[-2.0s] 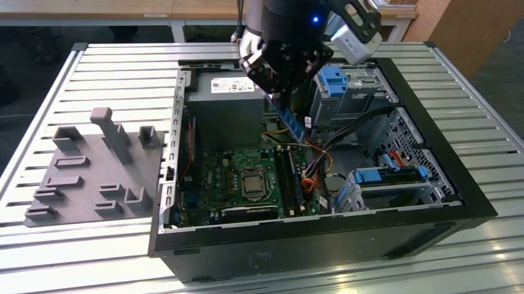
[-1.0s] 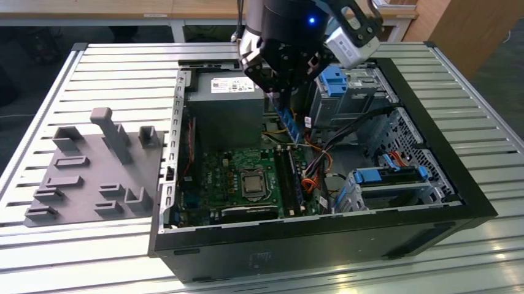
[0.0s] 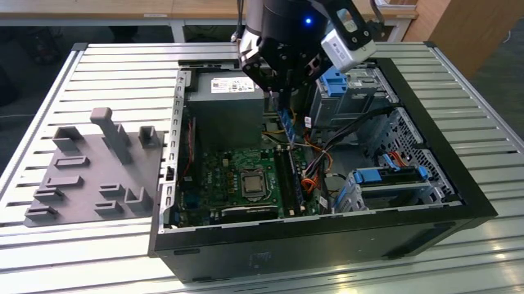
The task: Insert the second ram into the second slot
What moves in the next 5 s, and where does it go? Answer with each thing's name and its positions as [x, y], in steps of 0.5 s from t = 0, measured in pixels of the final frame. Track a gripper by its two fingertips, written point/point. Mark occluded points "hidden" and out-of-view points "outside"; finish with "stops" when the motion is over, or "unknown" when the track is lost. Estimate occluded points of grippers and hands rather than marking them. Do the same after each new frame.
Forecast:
blue RAM stick: [284, 118] [284, 119] [284, 120] [283, 120] [283, 122] [283, 125] [283, 127] [283, 129] stops
gripper: [284, 106]/[282, 106] [284, 106]/[282, 106] [285, 106]/[282, 106] [285, 107]/[282, 107] [284, 109]/[282, 109] [284, 112]/[282, 112] [284, 113]/[281, 113] stops

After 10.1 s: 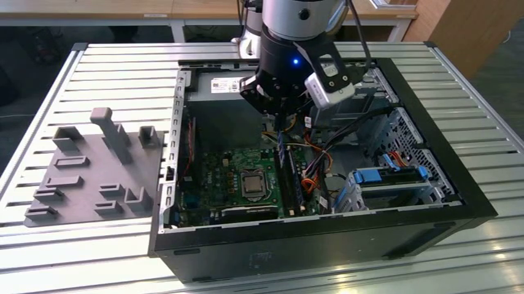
blue RAM stick: [280, 143] [280, 143] [280, 144] [280, 145] [280, 146] [280, 148] [279, 150] [279, 152] stops
gripper: [281, 127]/[279, 127] [281, 127]/[279, 128] [281, 128]/[279, 128] [281, 129]/[279, 129] [281, 130]/[279, 130] [280, 131]/[278, 131] [280, 134]/[278, 134] [279, 135]/[277, 135] stops

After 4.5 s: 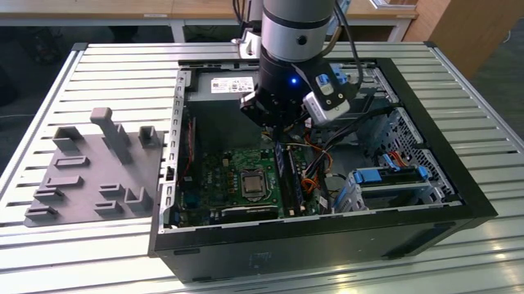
blue RAM stick: [278, 154] [278, 155] [278, 157] [278, 158] [278, 159] [278, 159] [278, 161] stops

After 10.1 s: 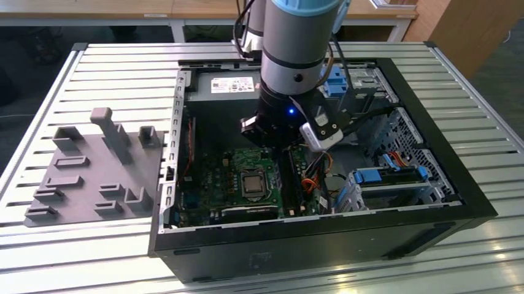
blue RAM stick: [278, 172] [278, 173] [278, 174] [279, 174] [279, 175] [280, 176] [280, 177] [281, 178] [283, 180] stops
gripper: [278, 156]/[276, 156] [278, 156]/[276, 156] [279, 157]/[277, 157] [279, 159]/[277, 159] [279, 159]/[277, 159] [280, 159]/[278, 160] [280, 160]/[278, 160] [280, 163]/[278, 163] [283, 164]/[281, 164] stops

